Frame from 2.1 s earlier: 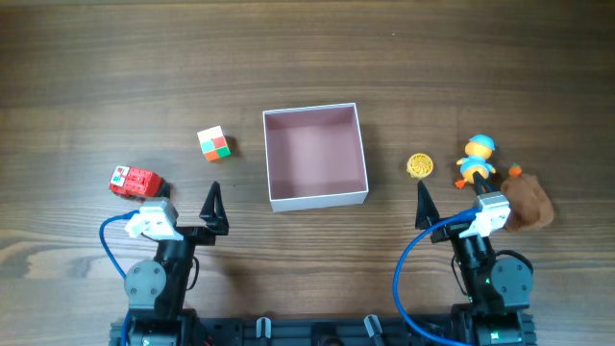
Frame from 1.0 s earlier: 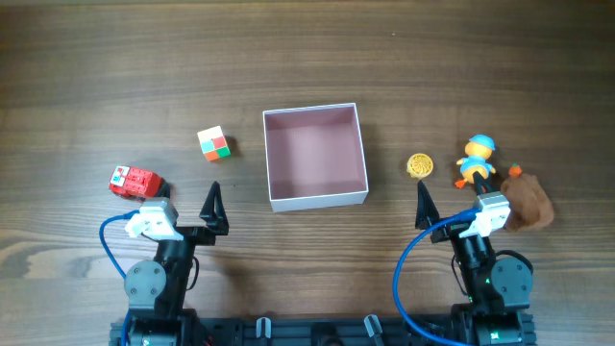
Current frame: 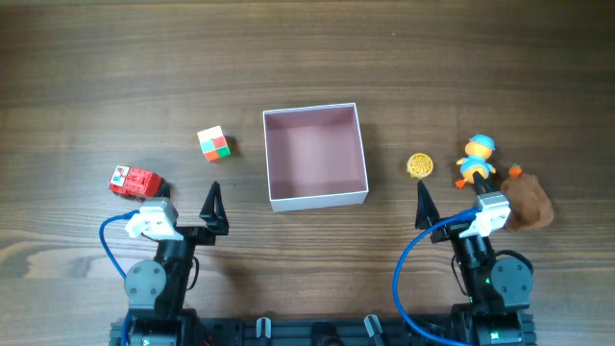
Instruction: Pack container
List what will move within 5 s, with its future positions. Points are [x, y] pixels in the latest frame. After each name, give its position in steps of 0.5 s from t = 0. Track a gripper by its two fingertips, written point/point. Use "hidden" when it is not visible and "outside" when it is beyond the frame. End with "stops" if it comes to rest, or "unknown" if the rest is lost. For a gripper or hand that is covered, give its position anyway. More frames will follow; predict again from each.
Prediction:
multicolored puzzle cube: [214, 143] [214, 143] [214, 143] [214, 143] [214, 143] [214, 143] [214, 143] hidden hidden hidden [316, 148]
robot's left gripper: [168, 184]/[215, 183] [168, 184]/[215, 183] [178, 185]/[221, 186] [166, 158]/[214, 146] [162, 145]/[212, 126] [187, 144]/[227, 123] [190, 149]/[230, 131] [203, 152]/[226, 143] [205, 152]/[223, 146] [265, 111]/[289, 110] [301, 148]/[322, 149]
robot's right gripper: [421, 182]/[472, 173] [422, 182]/[471, 173] [418, 188]/[462, 185] [427, 173]/[477, 172] [424, 177]/[475, 176] stops

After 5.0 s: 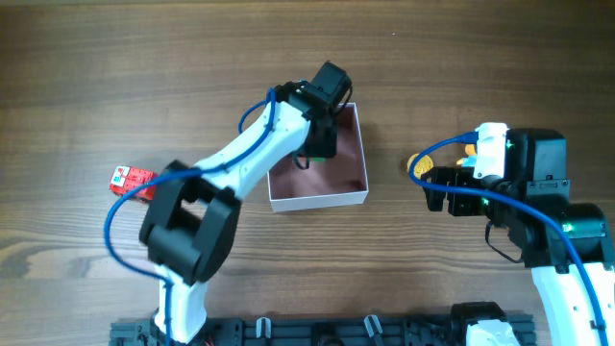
white box with pink interior: [315, 157] [302, 157] stops
multicolored puzzle cube: [316, 148] [285, 138] [285, 136] [285, 136] [285, 136] [285, 136] [285, 136] [285, 136] [285, 136] [285, 136] hidden
red toy truck: [135, 183] [135, 183] [135, 183] [135, 183] [135, 183] [135, 183] [135, 181] [161, 169] [205, 152] [239, 138] hidden
robot's left gripper: [301, 148]/[322, 149] [273, 139]/[298, 136] [264, 146]/[298, 142] [129, 144]/[178, 111] [124, 197]/[141, 152] [138, 204]/[154, 162] [141, 193]/[149, 172] [142, 193]/[149, 176] [150, 194]/[160, 177] [274, 136]/[294, 128] [314, 134]/[333, 130]

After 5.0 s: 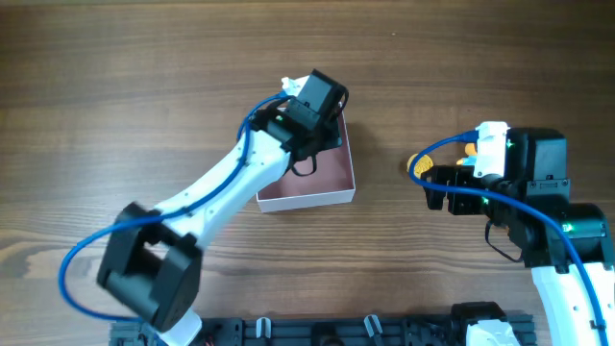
robot's left gripper: [314, 134]/[333, 130] [300, 142]/[318, 137] [303, 141]/[321, 136] [307, 141]/[325, 137] [304, 145]/[322, 141] [290, 151]/[308, 145] [281, 153]/[317, 141] [292, 170]/[326, 161] [313, 173]/[318, 172] [302, 154]/[309, 153] [297, 162]/[304, 160]

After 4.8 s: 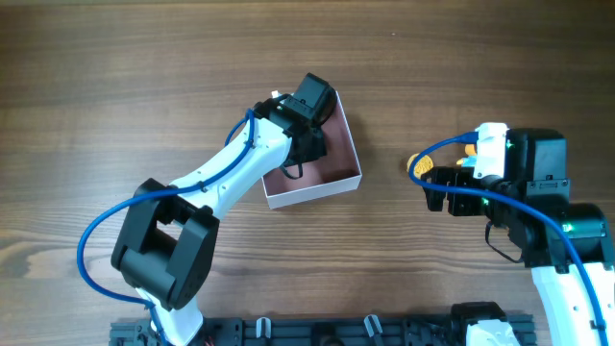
white box with pink interior: [306, 151] [306, 154] [297, 160] [289, 163] stops
red toy truck: hidden [302, 142] [296, 148] [292, 151] stops
round yellow toy: [420, 165] [420, 165] [420, 165] [420, 165] [420, 165] [420, 165] [421, 166] [423, 166] [424, 166] [372, 111] hidden
robot's left gripper: [298, 152]/[306, 151] [285, 195]/[288, 194] [256, 193]/[260, 193] [254, 184]/[265, 183] [154, 154]/[209, 125] [136, 137]/[182, 106] [147, 136]/[191, 107] stops
robot's right gripper: [424, 179]/[475, 178] [424, 179]/[475, 178] [424, 180]/[475, 180] [424, 180]/[475, 180] [423, 144]/[474, 147] [406, 156]/[450, 158] [402, 171]/[445, 172] [411, 173]/[436, 174] [414, 174]/[434, 174] [377, 124]/[400, 119] [305, 145]/[325, 137]

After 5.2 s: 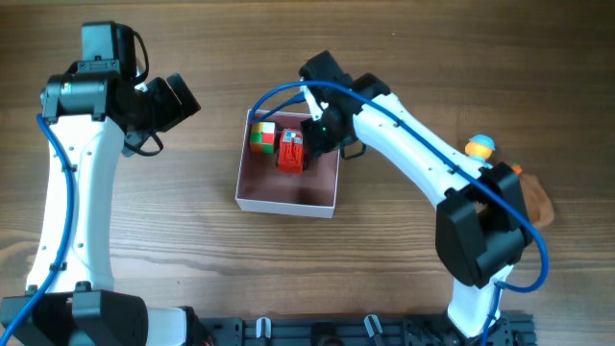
white box with pink interior: [289, 163] [307, 162] [309, 162] [310, 162] [310, 162] [310, 162] [306, 159] stops
multicolored puzzle cube: [262, 136] [278, 136] [282, 135] [284, 135] [284, 135] [284, 135] [273, 136] stops
red toy truck: [291, 151] [308, 150] [311, 150] [311, 149] [311, 149] [311, 149] [303, 147] stops
round yellow toy: hidden hidden hidden [342, 155] [341, 154] [342, 154] [330, 143] [328, 135] stops
robot's right gripper: [309, 146]/[329, 139] [331, 142]/[350, 136] [334, 148]/[355, 141] [344, 151]/[370, 143] [363, 157]/[374, 156] [378, 148]/[383, 147] [354, 127]/[360, 127] [416, 118]/[462, 125] [462, 144]/[508, 162] [448, 161]/[489, 176] [464, 171]/[473, 174]

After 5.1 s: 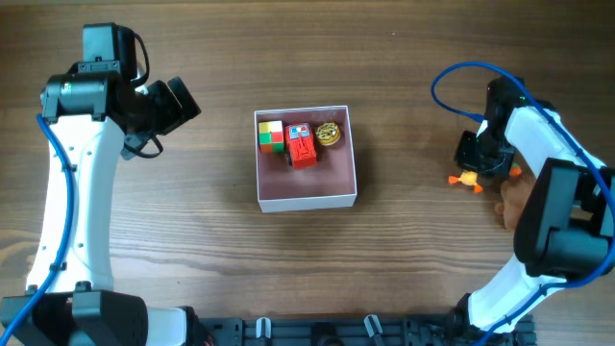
toy duck with blue hat: [474, 162] [419, 126] [340, 122] [326, 139] [327, 148] stops
brown plush animal: [525, 200] [525, 200] [525, 200] [525, 200] [525, 200] [525, 200] [525, 200] [525, 200] [519, 205] [514, 210] [512, 209]
robot's right gripper: [466, 170]/[471, 172] [411, 137]/[413, 137] [328, 131]/[330, 130] [317, 145]/[340, 141] [320, 141]/[346, 135] [493, 117]/[548, 144] [513, 176]/[562, 200] [500, 183]/[547, 201] [500, 192]/[541, 209] [501, 207]/[524, 217] [498, 180]/[513, 186]

